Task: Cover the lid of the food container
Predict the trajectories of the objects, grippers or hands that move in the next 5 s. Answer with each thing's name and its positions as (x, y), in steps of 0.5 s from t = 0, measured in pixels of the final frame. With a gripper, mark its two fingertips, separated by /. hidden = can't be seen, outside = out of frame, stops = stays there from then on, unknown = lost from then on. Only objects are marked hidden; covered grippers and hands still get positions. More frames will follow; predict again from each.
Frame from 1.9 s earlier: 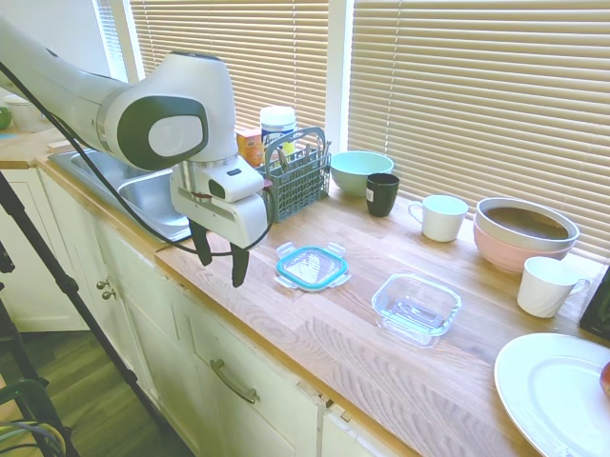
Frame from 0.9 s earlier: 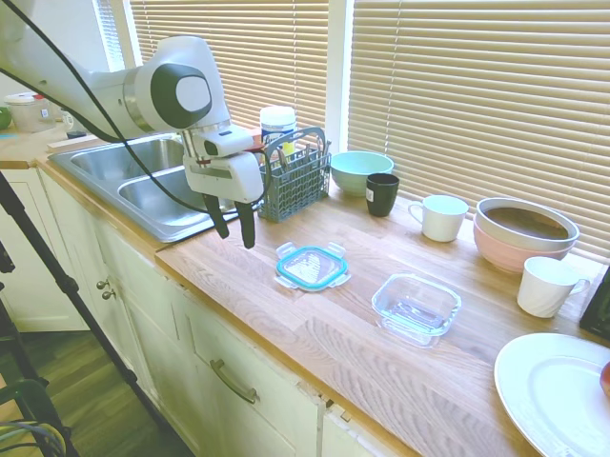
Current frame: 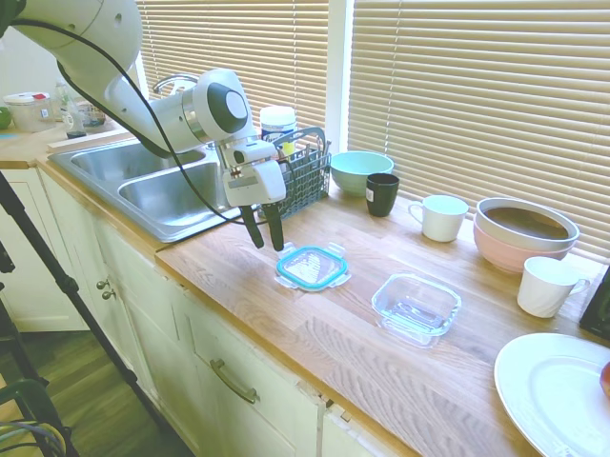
clear lid with blue rim: (312, 268) (312, 268) (313, 268) (314, 269) (317, 271) (320, 274) (318, 277) (286, 241) (274, 225) (289, 227) (317, 236)
gripper: (279, 245)/(261, 243) (293, 252)/(276, 251) (300, 251)/(282, 252) (305, 252)/(285, 253) (302, 254)/(287, 256) (295, 256)/(289, 258) (292, 256)/(291, 257) (270, 204)/(270, 204) (263, 184)/(263, 184) (272, 186)/(272, 186) (308, 194)/(308, 194)

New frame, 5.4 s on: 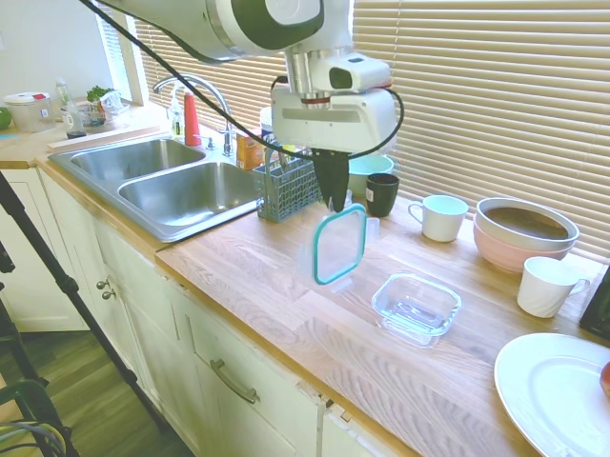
clear lid with blue rim: (339, 244) (355, 247) (369, 249) (375, 248) (374, 243) (370, 237) (373, 238) (379, 245) (390, 253) (405, 261) (417, 273)
clear glass food container: (416, 309) (416, 309) (416, 309) (416, 309) (416, 309) (416, 309) (416, 309) (416, 309) (419, 311) (425, 313) (431, 317)
gripper: (335, 205)/(335, 205) (354, 204)/(354, 204) (368, 210)/(368, 210) (376, 210)/(376, 210) (375, 205)/(375, 205) (368, 200)/(368, 200) (374, 200)/(374, 200) (385, 209)/(385, 209) (393, 216)/(393, 216) (411, 227)/(411, 227) (441, 245)/(441, 245)

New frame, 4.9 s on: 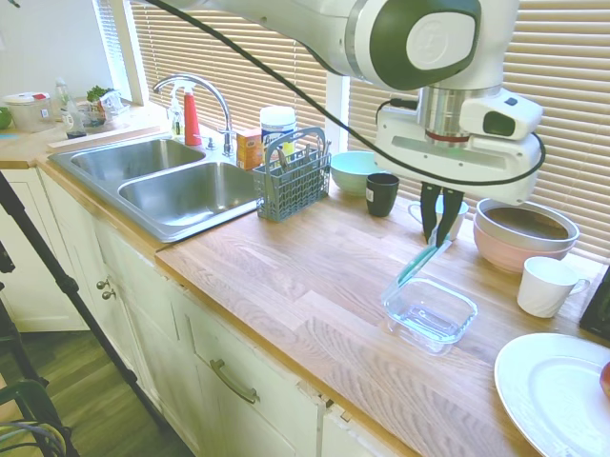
clear lid with blue rim: (416, 267) (421, 287) (426, 297) (438, 304) (446, 310) stops
clear glass food container: (429, 315) (435, 320) (437, 321) (445, 324) (449, 325) (447, 324) stops
gripper: (434, 238)/(434, 238) (456, 264)/(456, 264) (464, 286)/(464, 286) (486, 306)/(486, 306) (495, 322)/(495, 322) (493, 328)/(493, 328) (491, 329)/(491, 329) (488, 330)/(488, 330) (498, 336)/(482, 325) (518, 305)/(482, 285) (468, 248)/(416, 228)

